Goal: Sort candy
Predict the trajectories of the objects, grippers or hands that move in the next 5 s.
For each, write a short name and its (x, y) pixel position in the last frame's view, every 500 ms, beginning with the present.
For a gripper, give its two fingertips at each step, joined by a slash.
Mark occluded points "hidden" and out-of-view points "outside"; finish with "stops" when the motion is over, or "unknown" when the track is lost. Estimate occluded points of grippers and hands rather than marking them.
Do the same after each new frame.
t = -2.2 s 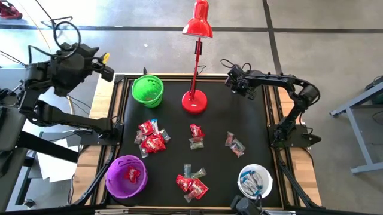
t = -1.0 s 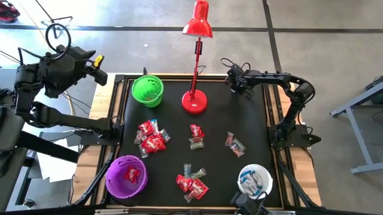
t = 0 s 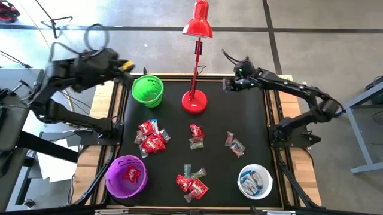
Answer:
blue clear-wrapped candy: (224, 85) (222, 93) (220, 100) (221, 104) (220, 104) (221, 102) (222, 100) (221, 102) (221, 102) (220, 102) (215, 105)
left gripper: (135, 66)/(129, 62) (171, 84)/(168, 77) (207, 102)/(206, 93) (217, 105)/(217, 96) (220, 107)/(221, 98) (222, 106)/(222, 96) (224, 105)/(223, 94) (224, 104)/(224, 93) (224, 103)/(223, 95) (223, 101)/(223, 99) (221, 104)/(220, 102)
right gripper: (226, 85)/(226, 87) (223, 93)/(223, 95) (221, 102)/(221, 104) (221, 106)/(221, 108) (221, 106)/(221, 108) (222, 104)/(222, 105) (223, 101)/(223, 103) (221, 103)/(221, 105) (221, 103)/(221, 105) (221, 100)/(221, 103) (223, 95)/(223, 104)

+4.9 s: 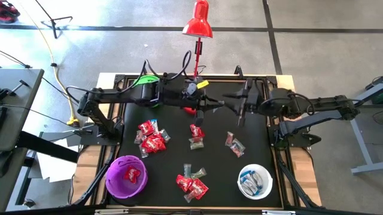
blue clear-wrapped candy: (218, 106) (199, 103) (161, 98) (148, 97) (150, 97) (150, 97) hidden hidden (150, 97) stops
left gripper: (224, 105)/(223, 103) (208, 97)/(207, 95) (166, 98)/(165, 96) (148, 94)/(148, 92) (150, 93)/(156, 89) (164, 101)/(169, 97) (162, 101)/(167, 96) (159, 100)/(164, 94) (155, 95)/(158, 88) (154, 93)/(156, 85) (154, 93)/(156, 85)
right gripper: (223, 95)/(223, 103) (224, 97)/(222, 104) (227, 97)/(224, 104) (228, 96)/(225, 102) (231, 101)/(229, 107) (243, 121)/(242, 127) (234, 128)/(235, 134) (227, 134)/(230, 140) (225, 138)/(232, 142) stops

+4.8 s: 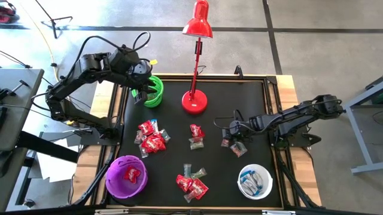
pink clear-wrapped candy: (226, 140) (224, 140) (223, 140) (222, 138) (217, 137) (200, 108) (197, 94) (194, 82) (195, 81) stops
left gripper: (154, 93)/(156, 85) (154, 93)/(156, 85) (155, 90)/(156, 83) (155, 89)/(156, 82) (153, 91)/(154, 84) (159, 88)/(159, 81) (177, 85)/(177, 79) (191, 83)/(191, 77) (194, 84)/(194, 77) stops
right gripper: (224, 139)/(233, 143) (223, 139)/(231, 143) (222, 139)/(228, 142) (221, 138)/(224, 140) (216, 136)/(218, 137) (200, 110)/(200, 112) (197, 95)/(197, 97) (195, 83)/(195, 85) (196, 82)/(195, 84) stops

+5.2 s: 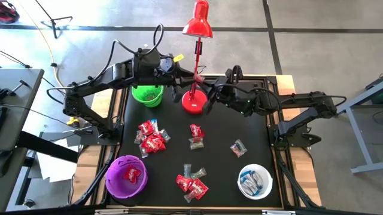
pink clear-wrapped candy: (198, 81) (198, 81) (199, 81) (199, 83) (198, 84) (186, 83) (163, 78) (140, 74) (140, 79) (144, 86) (150, 95)
left gripper: (196, 82)/(196, 75) (197, 84)/(197, 77) (199, 83)/(198, 78) (200, 83)/(199, 81) (199, 85)/(198, 83) (187, 83)/(186, 81) (164, 78)/(163, 77) (141, 74)/(140, 72) (141, 80)/(140, 78) (143, 85)/(144, 83) (144, 88)/(149, 83)
right gripper: (199, 82)/(197, 84) (199, 82)/(197, 84) (199, 83)/(198, 84) (200, 83)/(198, 86) (202, 82)/(198, 88) (207, 82)/(202, 91) (216, 85)/(209, 94) (224, 88)/(216, 98) (226, 88)/(218, 99) (226, 89)/(218, 99) (227, 95)/(220, 106)

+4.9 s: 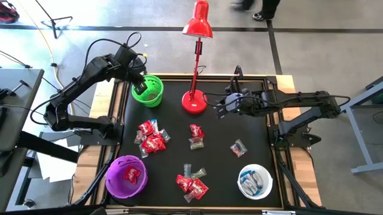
gray clear-wrapped candy: (241, 146) (241, 146) (241, 146) (241, 147) (241, 147) (238, 145) (219, 106) (215, 99) (210, 92) (206, 87) (206, 88)
left gripper: (142, 87)/(147, 82) (149, 89)/(154, 85) (154, 89)/(158, 85) (157, 89)/(159, 84) (161, 89)/(161, 84) (166, 93)/(166, 88) (180, 94)/(181, 89) (189, 93)/(189, 87) (198, 93)/(198, 85) (205, 93)/(205, 84) (205, 92)/(205, 86)
right gripper: (226, 89)/(218, 100) (230, 119)/(229, 127) (232, 135)/(235, 141) (235, 140)/(238, 146) (237, 146)/(241, 149) (236, 145)/(238, 147) (220, 106)/(218, 108) (215, 100)/(214, 102) (211, 94)/(210, 96) (208, 89)/(206, 91) (207, 89)/(205, 92)

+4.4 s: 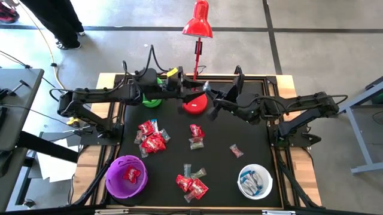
gray clear-wrapped candy: (206, 87) (206, 88) (205, 88) (204, 89) (192, 85) (172, 79) (145, 75) (147, 85) (148, 91) hidden hidden
left gripper: (205, 93)/(205, 84) (205, 92)/(205, 86) (205, 92)/(205, 88) (205, 92)/(205, 90) (196, 86)/(195, 84) (175, 80)/(174, 78) (145, 77)/(145, 75) (145, 83)/(148, 80) (147, 89)/(153, 85) (153, 95)/(158, 91) (159, 100)/(164, 97)
right gripper: (208, 89)/(206, 91) (207, 89)/(205, 92) (206, 90)/(204, 93) (205, 90)/(203, 94) (209, 89)/(205, 97) (214, 89)/(207, 100) (219, 88)/(210, 101) (220, 84)/(212, 98) (222, 88)/(215, 100) (225, 102)/(220, 112) (228, 115)/(226, 124)

